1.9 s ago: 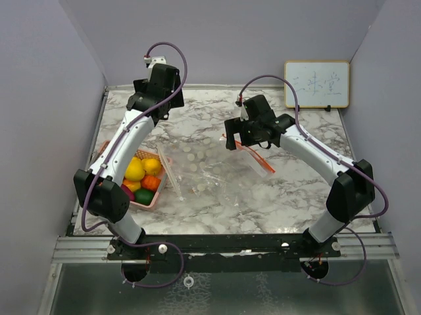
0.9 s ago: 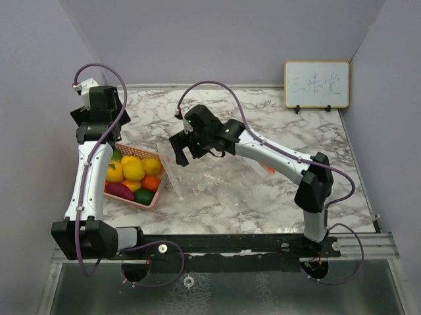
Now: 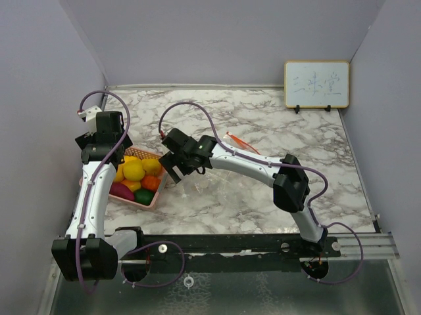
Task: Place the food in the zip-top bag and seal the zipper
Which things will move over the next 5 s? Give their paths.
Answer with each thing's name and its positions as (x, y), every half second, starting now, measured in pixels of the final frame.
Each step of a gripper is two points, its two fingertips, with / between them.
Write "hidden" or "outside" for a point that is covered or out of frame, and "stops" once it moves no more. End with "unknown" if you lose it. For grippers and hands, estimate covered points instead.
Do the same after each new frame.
clear dotted zip-top bag: (208, 167) (217, 155) (222, 150) (223, 150) (225, 151) (230, 151) (231, 152) (231, 151) (228, 149) (213, 136) (204, 131)
clear bag with orange zipper: (239, 167) (254, 162) (259, 159) (259, 159) (260, 159) (261, 159) (261, 159) stops
robot's left gripper: (96, 155)/(119, 142) (95, 155)/(118, 142) (96, 155)/(119, 142) (98, 154)/(120, 141) (99, 154)/(122, 142) (108, 150)/(129, 138) (122, 138)/(141, 127) (124, 138)/(143, 127) (132, 134)/(149, 124) (161, 122)/(171, 114) (178, 123)/(187, 117)
robot's right gripper: (175, 177)/(193, 163) (194, 170)/(198, 167) (198, 166)/(212, 154) (191, 151)/(207, 140) (197, 157)/(210, 149) (207, 156)/(208, 155) (200, 162)/(213, 152) (205, 176)/(217, 166) (210, 165)/(211, 165) (198, 134)/(199, 134) (192, 133)/(193, 133)

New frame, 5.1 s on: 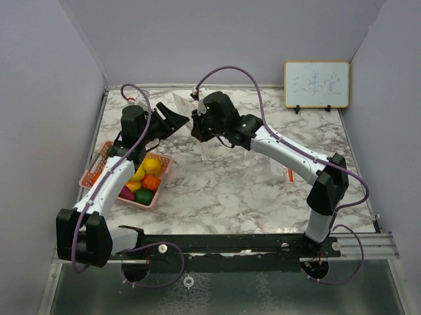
clear dotted zip-top bag: (203, 131) (203, 131) (204, 133) (205, 134) (206, 138) (199, 135) (195, 134) (191, 134) (193, 123) (200, 121) (203, 119)
robot's left gripper: (180, 124)/(188, 118) (181, 123)/(188, 117) (182, 120)/(187, 117) (184, 121)/(188, 118) (195, 122)/(195, 122) (183, 123)/(183, 123) (175, 121)/(175, 121) (182, 121)/(182, 121) (167, 109)/(171, 109) (181, 108)/(193, 103) (175, 126)/(188, 121)
robot's right gripper: (192, 133)/(193, 133) (194, 133)/(195, 132) (194, 131)/(195, 131) (192, 133)/(193, 132) (192, 133)/(193, 132) (218, 121)/(219, 121) (208, 121)/(222, 114) (195, 122)/(205, 116) (222, 112)/(223, 112) (217, 108)/(218, 108) (215, 102)/(216, 102)

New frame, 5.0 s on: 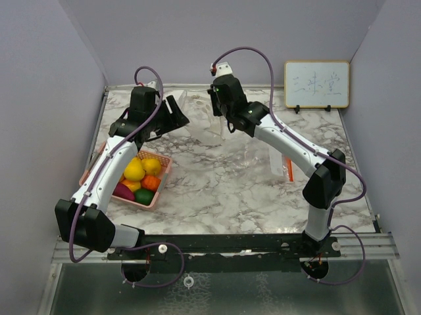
clear dotted zip-top bag: (203, 119) (201, 118) (182, 111) (158, 112) (128, 105) (121, 100) (119, 97) (122, 99) (130, 105) (149, 130) (161, 140)
clear bag with orange zipper: (264, 159) (264, 159) (264, 159) (264, 159) (264, 159) (264, 159) (264, 159) (265, 160) (268, 161) (274, 163) (274, 163)
pink plastic basket: (128, 175) (128, 175) (128, 175) (128, 175) (128, 175) (128, 175) (128, 175) (145, 157) (203, 126) (208, 128) (208, 128)
yellow lemon: (134, 171) (134, 171) (134, 171) (134, 171) (134, 171) (134, 171) (135, 170) (150, 155) (207, 123) (210, 127) (210, 127)
yellow peach with green leaf: (114, 171) hidden hidden (114, 171) (114, 171) (114, 171) (114, 171) (133, 151) (197, 112) (201, 116) (201, 116)
small orange pumpkin: (151, 183) (151, 183) (151, 183) (151, 183) (151, 183) (151, 183) (152, 182) (162, 169) (208, 141) (212, 145) (212, 145)
dark green avocado: (143, 196) (143, 196) (143, 196) (143, 196) (143, 196) (143, 196) (144, 195) (152, 179) (193, 145) (197, 148) (197, 148)
purple sweet potato: (120, 191) (120, 191) (120, 191) (120, 191) (120, 191) (120, 191) (121, 191) (134, 170) (184, 125) (189, 131) (189, 131)
round yellow fruit: (151, 167) (151, 167) (151, 167) (151, 167) (151, 167) (151, 167) (152, 166) (168, 155) (221, 134) (225, 138) (225, 138)
orange-yellow mango: (130, 184) (130, 184) (130, 184) (130, 184) (130, 184) (130, 184) (131, 184) (144, 166) (196, 131) (200, 135) (200, 135)
robot's left gripper: (175, 126)/(189, 121) (186, 125)/(187, 125) (167, 107)/(168, 106) (142, 109)/(143, 109) (111, 99)/(111, 99) (103, 102)/(103, 102) (101, 102)/(101, 102) (102, 95)/(103, 95) (112, 102)/(113, 102) (137, 128)/(137, 128) (154, 136)/(154, 136)
robot's right gripper: (215, 102)/(216, 102) (215, 101)/(216, 101) (201, 106)/(221, 99) (190, 111)/(208, 101) (174, 150)/(189, 143) (166, 163)/(179, 156) (164, 161)/(173, 156) (181, 148)/(182, 147) (232, 138)/(234, 137) (230, 139)/(248, 133) (205, 121)/(223, 113)

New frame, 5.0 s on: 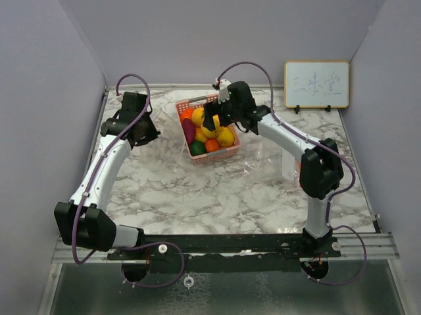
clear dotted zip-top bag: (162, 141) (162, 141) (162, 141) (169, 144) (180, 155) (179, 150) (177, 150) stops
yellow lemon: (210, 127) (208, 128) (205, 119) (184, 129) (186, 122) (175, 165) (168, 164) (167, 166) stops
yellow peach with green leaf: (201, 116) (201, 116) (201, 116) (201, 116) hidden hidden (201, 117) (201, 117) (200, 118) (199, 109) (186, 136)
robot's left gripper: (155, 136)/(155, 136) (157, 137)/(157, 137) (158, 135)/(158, 135) (165, 130)/(166, 130) (174, 141)/(174, 141) (178, 136)/(178, 136) (172, 140)/(172, 139) (170, 142)/(170, 142) (169, 148)/(169, 147) (168, 148)/(168, 148) (170, 143)/(170, 143)
robot's right gripper: (203, 125)/(221, 116) (204, 132)/(215, 127) (202, 125)/(213, 118) (180, 144)/(185, 136) (183, 127)/(195, 121) (182, 138)/(196, 127) (197, 114)/(218, 108) (193, 122)/(213, 117) (196, 118)/(205, 116) (199, 108)/(209, 103) (184, 141)/(191, 134)

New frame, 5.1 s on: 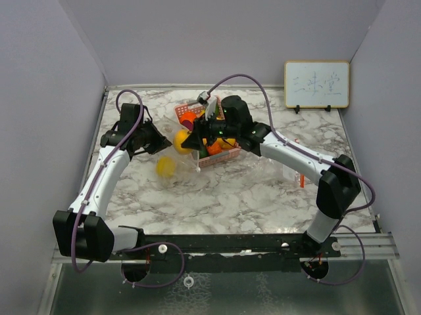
clear dotted zip-top bag: (175, 152) (175, 150) (171, 139) (169, 144) (171, 144) (172, 144) (174, 144) (171, 143) (160, 133) (159, 140) (160, 142)
yellow lemon: (166, 167) (163, 165) (169, 146) (157, 157) (159, 156) (161, 156) (164, 156) (158, 156) (146, 149) (147, 158) (148, 159)
yellow peach with green leaf: (184, 141) (176, 162) (176, 153) (171, 161) (172, 160) (174, 160) (176, 161) (170, 161) (160, 151) (161, 158) (162, 160)
small orange pumpkin: (214, 148) (214, 148) (214, 148) (214, 148) (214, 142) (206, 130) (185, 136) (172, 142) (154, 131) (154, 140) (155, 142)
robot's left gripper: (171, 144)/(171, 143) (172, 143)/(173, 143) (163, 136)/(163, 136) (161, 139)/(161, 138) (163, 139)/(163, 138) (164, 139)/(164, 138) (167, 137)/(167, 137) (168, 138)/(168, 138) (148, 129)/(148, 129) (148, 135)/(148, 134) (149, 137)/(150, 137)
robot's right gripper: (184, 143)/(192, 136) (190, 131)/(208, 120) (211, 135)/(229, 129) (207, 154)/(221, 149) (211, 151)/(219, 149) (206, 125)/(215, 120) (184, 140)/(192, 134) (187, 128)/(207, 117) (199, 134)/(216, 128) (194, 151)/(208, 147) (195, 155)/(205, 152)

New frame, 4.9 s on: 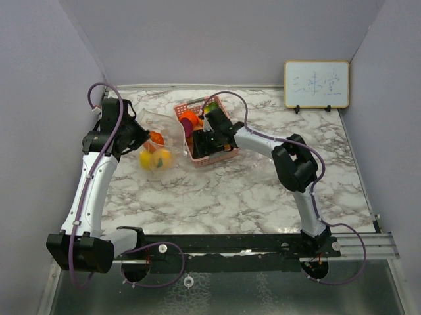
clear dotted zip-top bag: (160, 141) (161, 146) (162, 148) (165, 155) (166, 160) (162, 161) (161, 161) (164, 157) (171, 146) (174, 146) (178, 150)
yellow lemon: (148, 159) (149, 161) (151, 163) (152, 171) (150, 176) (144, 177) (144, 177) (148, 173) (160, 161) (162, 158) (164, 163)
yellow peach with green leaf: (162, 159) (162, 163) (164, 165) (166, 169) (164, 174) (159, 177) (159, 176) (163, 172) (174, 161) (176, 161) (180, 164)
small orange pumpkin: (155, 141) (156, 144) (158, 145) (158, 152) (156, 157) (153, 159) (153, 159) (157, 154) (169, 142) (171, 143) (172, 148)
dark green avocado: (199, 150) (203, 140) (172, 129) (173, 144) (174, 156) (171, 159) (171, 159) (174, 155) (184, 146) (186, 146) (188, 149)
purple sweet potato: (187, 129) (187, 129) hidden hidden (187, 127) (189, 126) (192, 124) (191, 128) (183, 141) (183, 139) (187, 141)
robot's left gripper: (149, 136)/(149, 136) (150, 138)/(150, 138) (152, 141)/(152, 141) (156, 142)/(156, 142) (155, 145)/(156, 144) (152, 150)/(153, 150) (152, 150)/(153, 150) (153, 146)/(154, 146) (163, 135)/(163, 134) (176, 136)/(176, 136) (178, 136)/(179, 135)
robot's right gripper: (194, 157)/(207, 153) (196, 149)/(207, 145) (175, 129)/(184, 120) (167, 141)/(182, 129) (180, 104)/(200, 97) (181, 125)/(198, 120) (185, 127)/(190, 126) (193, 111)/(199, 108) (184, 141)/(188, 136) (180, 134)/(185, 130) (184, 144)/(196, 134)

